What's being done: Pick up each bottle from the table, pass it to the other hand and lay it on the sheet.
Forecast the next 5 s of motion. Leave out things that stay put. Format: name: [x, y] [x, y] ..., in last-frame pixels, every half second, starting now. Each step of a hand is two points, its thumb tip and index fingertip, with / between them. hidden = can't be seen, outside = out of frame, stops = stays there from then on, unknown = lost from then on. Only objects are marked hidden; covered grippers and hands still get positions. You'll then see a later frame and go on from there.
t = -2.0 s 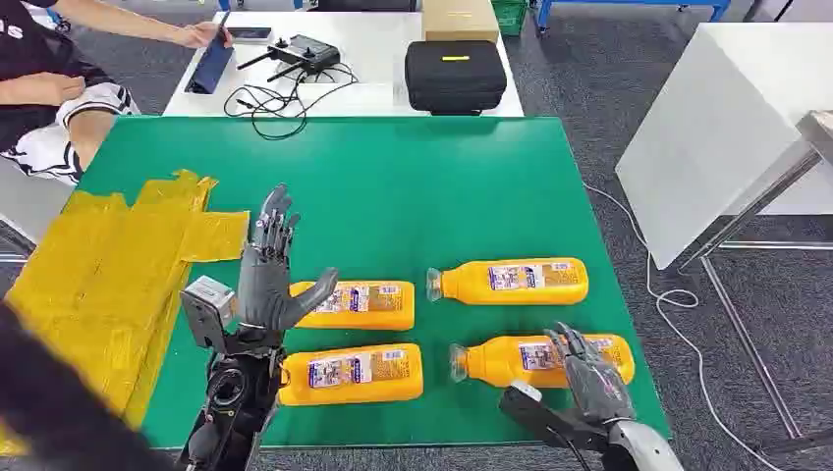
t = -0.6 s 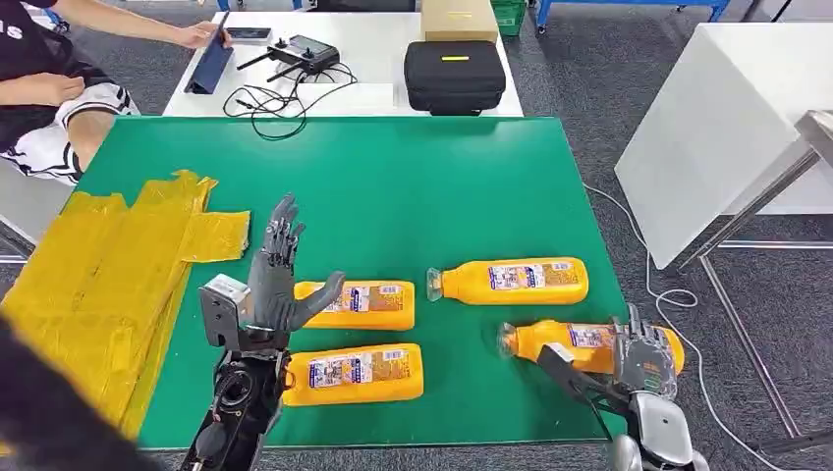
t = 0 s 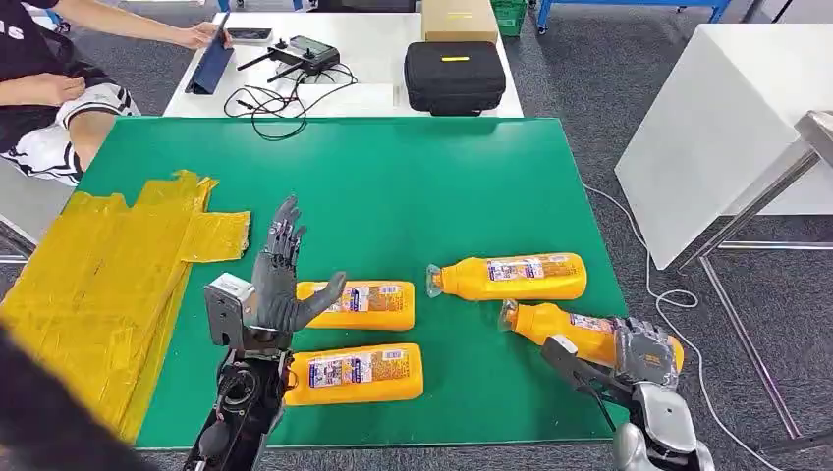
orange detergent bottle: [594, 338] [547, 331] [555, 261] [521, 226] [398, 214] [310, 244] [286, 233] [262, 222] [176, 201] [123, 211] [96, 242]
left robot hand: [342, 276]/[294, 198] [340, 277]/[289, 200] [354, 275]/[304, 190] [379, 269]/[331, 166] [388, 268]/[341, 145] [369, 263]/[321, 143] [347, 251]/[303, 163] [325, 239]/[285, 183] [237, 212]/[189, 180] [168, 233]/[114, 185] [134, 264]/[81, 218]
right robot hand: [595, 367]/[617, 320] [565, 364]/[569, 307] [546, 294]/[589, 243] [503, 260]/[554, 211] [402, 253]/[420, 178] [343, 280]/[336, 193] [330, 289]/[336, 193] [316, 298]/[336, 194] [326, 295]/[359, 186] [336, 294]/[370, 188] [353, 310]/[372, 211]
human hand on the right: [208, 43]/[230, 36] [208, 43]/[230, 36] [208, 42]/[230, 35] [208, 42]/[230, 35] [207, 41]/[228, 33] [208, 40]/[226, 24] [220, 36]/[237, 21] [232, 33]/[248, 18] [239, 36]/[254, 22] stops

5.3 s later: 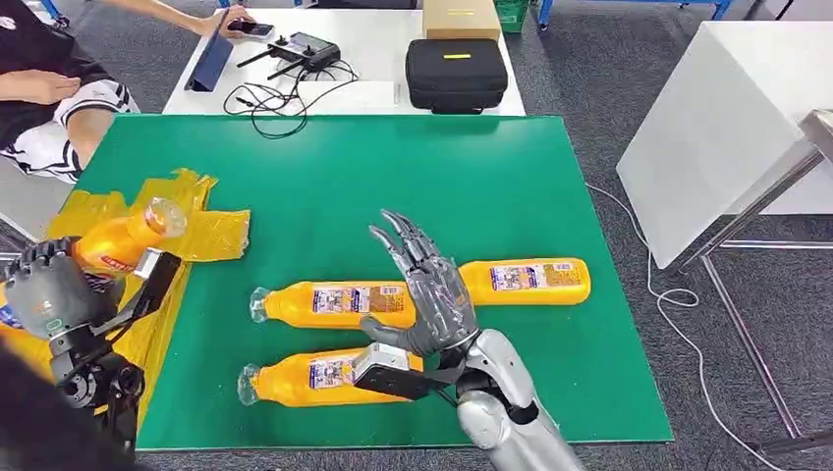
orange detergent bottle: [83, 264] [96, 256] [109, 248] [113, 241] [115, 250] [114, 235] [109, 198] [105, 161] [116, 141] [139, 133] [169, 129]
orange detergent bottle: [335, 375] [335, 375] [335, 375] [333, 372] [332, 371] [335, 354] [341, 326] [347, 298] [365, 262] [392, 222] [355, 230]
left robot hand: [120, 284]/[68, 242] [133, 289]/[92, 245] [146, 294]/[117, 249] [150, 286]/[127, 239] [157, 273]/[131, 227] [177, 267]/[141, 221] [204, 263]/[154, 216] [230, 259]/[167, 211] [265, 254]/[203, 197] [305, 247]/[256, 176] [315, 244]/[274, 168]
right robot hand: [363, 321]/[371, 228] [355, 344]/[351, 262] [347, 366]/[331, 296] [340, 387]/[320, 330] [338, 395]/[320, 343] [345, 381]/[332, 327] [356, 360]/[349, 302] [368, 338]/[367, 277] [382, 310]/[391, 248] [397, 277]/[420, 217] [366, 284]/[388, 218]
human hand on the right: [239, 35]/[255, 21] [239, 35]/[255, 21] [239, 35]/[255, 21] [211, 27]/[229, 11] [109, 94]/[127, 94] [54, 142]/[71, 150] [53, 140]/[72, 143] [52, 139]/[74, 136] [57, 132]/[90, 127] [66, 121]/[117, 117] [44, 134]/[81, 140]

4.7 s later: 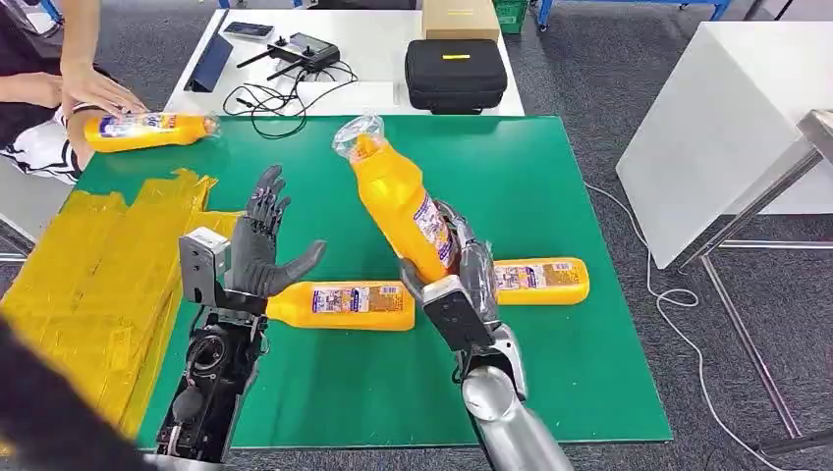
orange detergent bottle: [148, 130] [182, 128] [189, 127] stops
orange detergent bottle: [402, 206] [323, 246] [299, 259] [370, 222] [434, 193] [367, 226] [311, 250] [307, 252] [308, 252] [312, 251] [296, 243]
left robot hand: [321, 245]/[277, 168] [311, 244]/[272, 168] [302, 243]/[269, 170] [308, 246]/[275, 175] [317, 248]/[283, 178] [325, 248]/[295, 170] [324, 246]/[294, 164] [325, 249]/[295, 165] [324, 247]/[303, 174] [325, 239]/[316, 192] [309, 226]/[294, 194]
right robot hand: [404, 264]/[432, 204] [342, 298]/[358, 227] [322, 308]/[335, 235] [375, 272]/[406, 206] [425, 244]/[467, 188] [380, 279]/[399, 213] [334, 298]/[343, 233] [329, 301]/[338, 236] [330, 301]/[339, 236] [334, 300]/[344, 234] [338, 300]/[360, 224]
human hand on the right: [69, 117]/[128, 113] [27, 145]/[49, 158] [35, 159]/[49, 176] stops

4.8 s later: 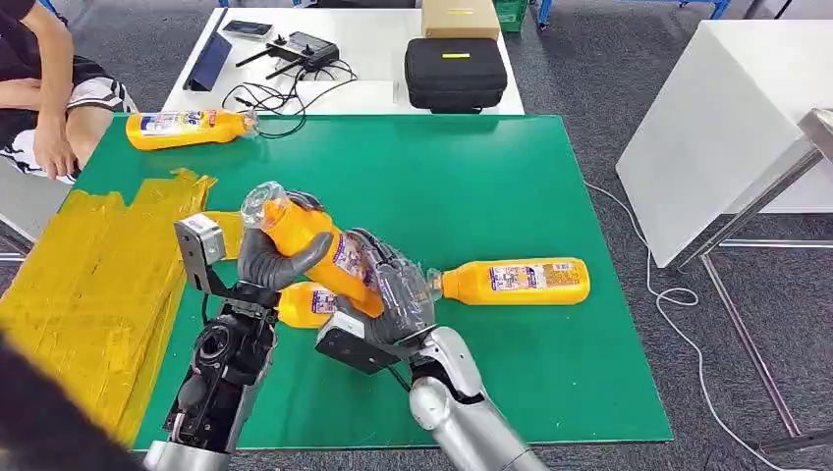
orange detergent bottle: [315, 250] [267, 233] [139, 249] [106, 279] [128, 310] [120, 305] [121, 305] [128, 288] [145, 243] [162, 198] [186, 156]
orange detergent bottle: [336, 304] [336, 304] [336, 304] [336, 304] [333, 307] [324, 315] [324, 315] [326, 314] [330, 314] [334, 313] [354, 290]
left robot hand: [328, 235]/[318, 202] [281, 211]/[258, 183] [201, 216]/[162, 183] [187, 250]/[155, 215] [210, 291]/[193, 256] [206, 289]/[175, 247] [196, 289]/[165, 247] [185, 287]/[146, 232] [173, 282]/[114, 195] [161, 278]/[82, 158] [151, 281]/[64, 151]
right robot hand: [338, 299]/[349, 232] [337, 302]/[377, 212] [358, 301]/[384, 214] [366, 306]/[382, 222] [367, 318]/[373, 237] [366, 340]/[363, 263] [368, 349]/[364, 283] [371, 351]/[367, 294] [374, 345]/[373, 291] [377, 339]/[379, 288] [398, 325]/[399, 271]
human hand on the left: [62, 85]/[64, 96] [62, 85]/[64, 96] [62, 85]/[64, 96] [62, 85]/[64, 96] [62, 85]/[64, 96] [62, 85]/[64, 96] [62, 85]/[64, 96] [64, 86]/[65, 98] [68, 90]/[70, 101] [71, 94]/[74, 104] [76, 94]/[80, 105]
human hand on the right: [39, 161]/[53, 178] [39, 161]/[53, 178] [40, 160]/[54, 177] [39, 160]/[54, 177] [38, 160]/[52, 177] [38, 161]/[52, 179] [30, 158]/[42, 173] [31, 159]/[46, 171] [42, 168]/[70, 174] [54, 176]/[94, 176] [75, 137]/[110, 143]

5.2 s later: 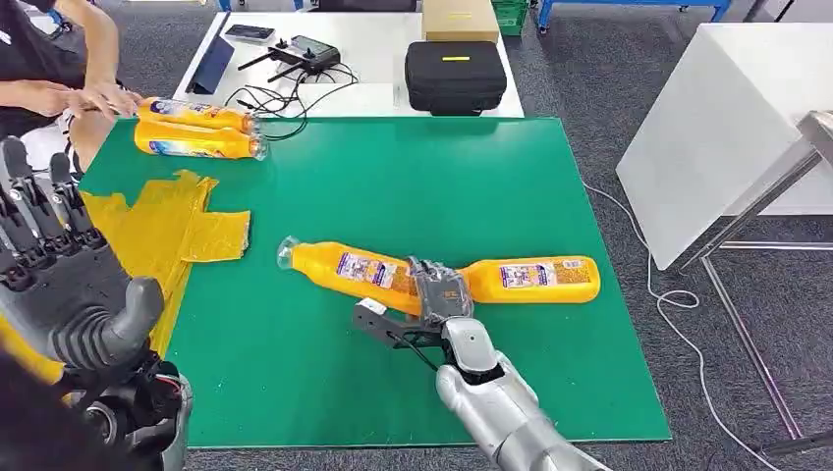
orange detergent bottle: [197, 140] [189, 159] stops
orange detergent bottle: [366, 276] [394, 211] [433, 172] [422, 174] [410, 176] [336, 220] [324, 234] [324, 234] [318, 239] stops
left robot hand: [147, 284]/[60, 156] [195, 261]/[134, 169] [310, 252]/[262, 155] [331, 262]/[292, 174] [353, 272]/[321, 193] [351, 271]/[320, 194] [350, 268]/[314, 193] [349, 268]/[314, 193] [326, 259]/[314, 193] [308, 251]/[314, 193] [310, 248]/[313, 195]
right robot hand: [411, 317]/[411, 260] [428, 268]/[454, 213] [449, 245]/[493, 190] [442, 247]/[485, 191] [435, 248]/[478, 193] [387, 284]/[410, 216] [372, 294]/[394, 228] [371, 294]/[394, 226] [367, 295]/[388, 228] stops
human hand on the left: [78, 94]/[83, 104] [70, 85]/[72, 96] [44, 92]/[46, 104] stops
human hand on the right: [86, 109]/[115, 120] [38, 150]/[49, 163] [39, 172]/[62, 185] [39, 174]/[61, 189] [39, 177]/[60, 193] stops

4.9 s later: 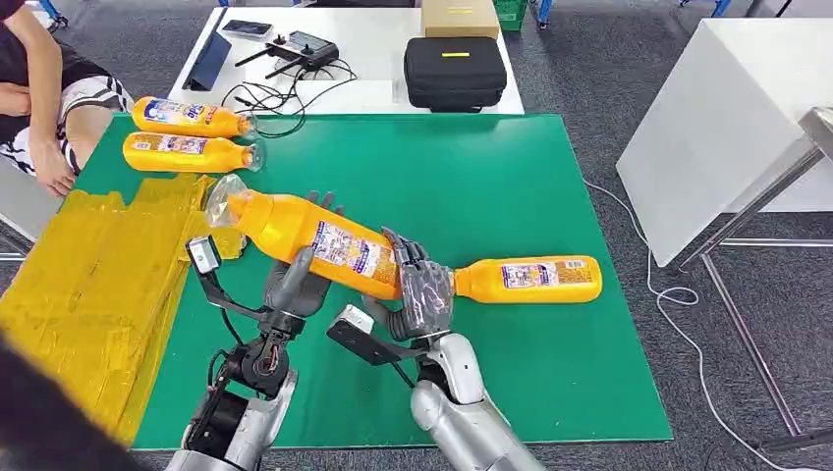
orange detergent bottle: [314, 242] [312, 242] [310, 244] [277, 240] [198, 228] [140, 223] [164, 247] [188, 271] [192, 288] [161, 297] [142, 306]
left robot hand: [310, 248]/[314, 193] [311, 245]/[312, 206] [316, 247]/[312, 206] [295, 240]/[277, 199] [235, 220]/[187, 179] [192, 211]/[126, 170] [218, 243]/[178, 207] [243, 275]/[229, 244] [248, 293]/[249, 264] [223, 291]/[214, 252] [206, 291]/[185, 249]
right robot hand: [363, 297]/[383, 229] [361, 297]/[381, 230] [356, 303]/[379, 227] [369, 303]/[398, 219] [407, 291]/[448, 205] [440, 281]/[494, 194] [456, 276]/[522, 194] [472, 270]/[550, 194] [478, 266]/[562, 193] [475, 269]/[555, 195] [474, 275]/[549, 201]

